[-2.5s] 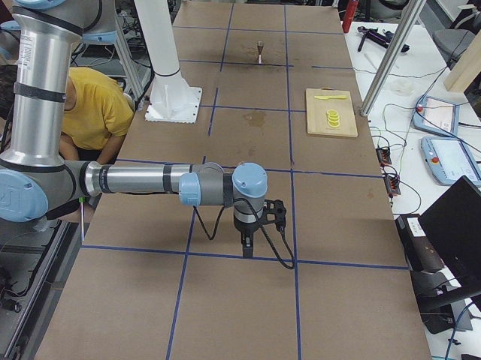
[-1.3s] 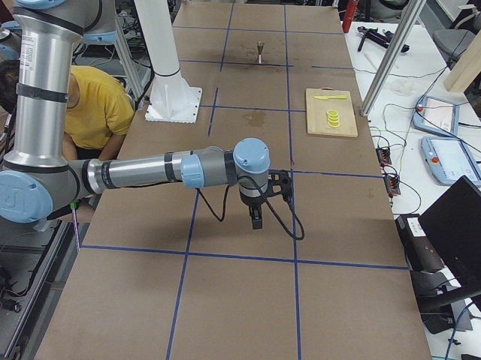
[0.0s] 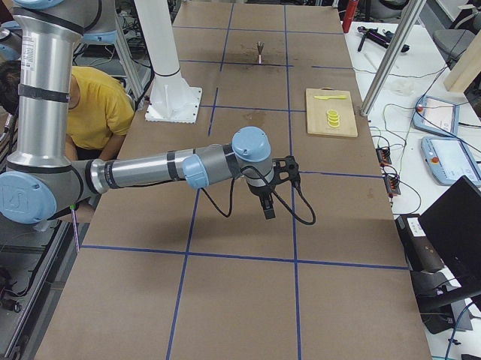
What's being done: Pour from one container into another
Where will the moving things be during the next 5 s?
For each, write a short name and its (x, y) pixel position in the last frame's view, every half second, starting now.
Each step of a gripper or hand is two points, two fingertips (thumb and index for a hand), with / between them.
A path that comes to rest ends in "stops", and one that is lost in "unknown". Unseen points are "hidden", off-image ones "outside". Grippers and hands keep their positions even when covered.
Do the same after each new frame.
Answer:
robot's left gripper: outside (280, 8)/(272, 12) (276, 20)/(269, 24) (270, 33)/(264, 37) (265, 38)/(260, 43) (263, 44)/(258, 50) (263, 49)/(258, 55) (263, 51)/(258, 57) stops

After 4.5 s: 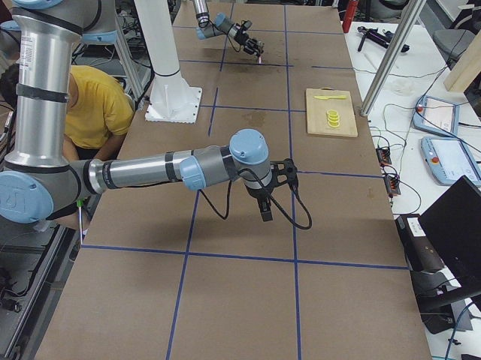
steel jigger: (260, 52) (260, 52) (259, 53) (256, 53) (254, 54) (257, 59) (261, 65) (266, 70) (264, 80) (262, 90) (260, 91)
green-handled rod tool: (80, 220) (81, 220) (80, 222) (79, 226) (77, 229) (78, 227) (80, 224) (82, 221) (78, 225) (74, 229) (75, 230)
human hand on the left: (82, 214)/(77, 223) (82, 214)/(78, 223) (82, 213)/(77, 222) (81, 212)/(76, 220) (79, 211)/(74, 219) (80, 209)/(75, 217) (82, 208)/(77, 215) (83, 206)/(78, 214) (79, 208)/(74, 215) (75, 209)/(70, 215) outside
robot's left gripper: (263, 54)/(260, 58) (263, 54)/(260, 58) (262, 56)/(261, 57) (260, 55)/(259, 56) (256, 57)/(254, 58) (259, 55)/(256, 56) (262, 60)/(259, 60) (268, 75)/(265, 76) (270, 87)/(266, 88) (264, 96)/(260, 96) (260, 98)/(256, 98)
robot's right gripper: (263, 192)/(268, 216) (263, 192)/(268, 216) (263, 191)/(268, 216) (263, 191)/(268, 216) (263, 192)/(268, 217) (264, 193)/(268, 218) (264, 194)/(268, 219) (265, 194)/(267, 219) (265, 194)/(267, 219) (269, 188)/(269, 214) (279, 167)/(276, 192)

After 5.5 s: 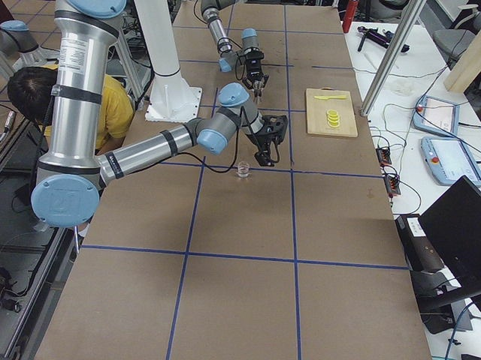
small clear glass cup: (243, 169) (243, 169) (243, 169) (243, 169) (243, 169) (243, 169) (243, 169) (243, 169) (243, 169) (245, 158) (247, 146)
green-handled rod tool: (76, 231) (69, 238) (62, 244) (55, 251) hidden hidden hidden hidden (89, 216) stops
human hand on the left: outside outside outside (53, 227)/(44, 227) outside outside outside outside outside outside (89, 204)/(82, 209)
robot's right gripper: (278, 146)/(272, 166) (268, 143)/(263, 161) (256, 147)/(252, 163) (251, 152)/(248, 168) (249, 156)/(246, 172) (248, 161)/(245, 177) (248, 165)/(245, 180) (248, 171)/(247, 180) (248, 171)/(247, 179) (250, 163)/(248, 171) (252, 148)/(252, 155)

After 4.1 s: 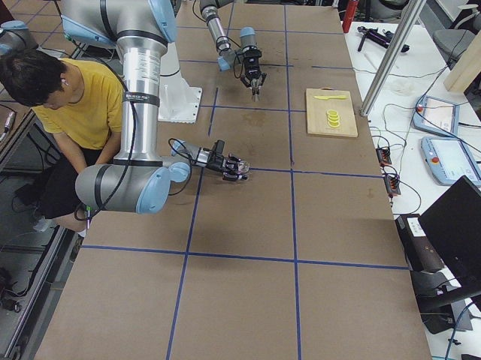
small clear glass cup: (243, 169) (245, 157) (247, 144) (250, 127) (254, 108) (257, 89) (258, 82) stops
human hand on the right: outside outside (71, 159)/(66, 168) (70, 157)/(65, 165) (70, 154)/(63, 161) stops
robot's right gripper: (249, 170)/(247, 178) (250, 161)/(249, 169) (252, 146)/(252, 153) (256, 125)/(257, 131) (259, 105)/(260, 110) (261, 90)/(263, 94) (263, 87)/(265, 89) (263, 90)/(266, 89) (262, 90)/(265, 88) stops

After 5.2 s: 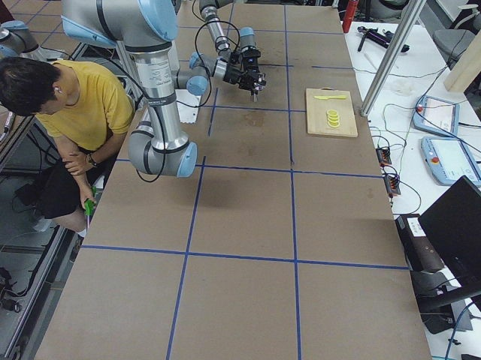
steel jigger: (255, 90) (254, 90) (254, 90) (254, 90) (254, 90) (254, 90) (254, 89) (254, 85) (255, 78) (255, 71) (256, 62)
small clear glass cup: (260, 79) (260, 79) (259, 78) (259, 78) (259, 78) (259, 76) (259, 75) (260, 81) (263, 93) (266, 104) (267, 107)
robot's left gripper: (256, 96)/(253, 96) (256, 96)/(253, 96) (256, 95)/(252, 96) (256, 95)/(252, 96) (256, 95)/(252, 95) (256, 95)/(252, 95) (256, 95)/(252, 95) (256, 94)/(252, 94) (256, 88)/(252, 88) (257, 78)/(253, 78) (261, 66)/(258, 66)
robot's right gripper: (262, 90)/(266, 85) (262, 88)/(265, 84) (261, 87)/(265, 82) (261, 87)/(265, 81) (262, 88)/(265, 82) (262, 85)/(265, 79) (261, 83)/(264, 79) (261, 86)/(265, 86) (266, 97)/(269, 101) (269, 109)/(272, 114) (270, 111)/(272, 116)

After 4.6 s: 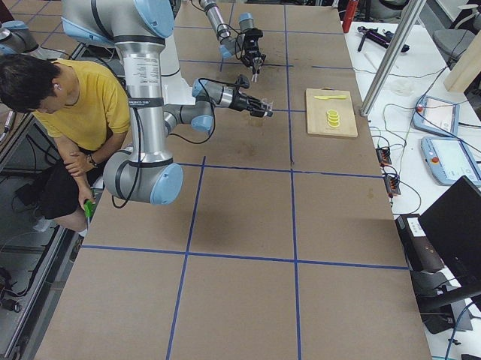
steel jigger: (256, 70) (256, 60) (257, 49) (258, 39) (256, 40) (255, 42) (255, 44) (256, 46) (256, 48) stops
robot's left gripper: (258, 75)/(254, 75) (261, 64)/(258, 64) (261, 54)/(258, 55) (260, 44)/(258, 44) (257, 44)/(255, 45) (255, 48)/(253, 49) (259, 46)/(257, 47) (259, 49)/(257, 50) (258, 52)/(257, 53) stops

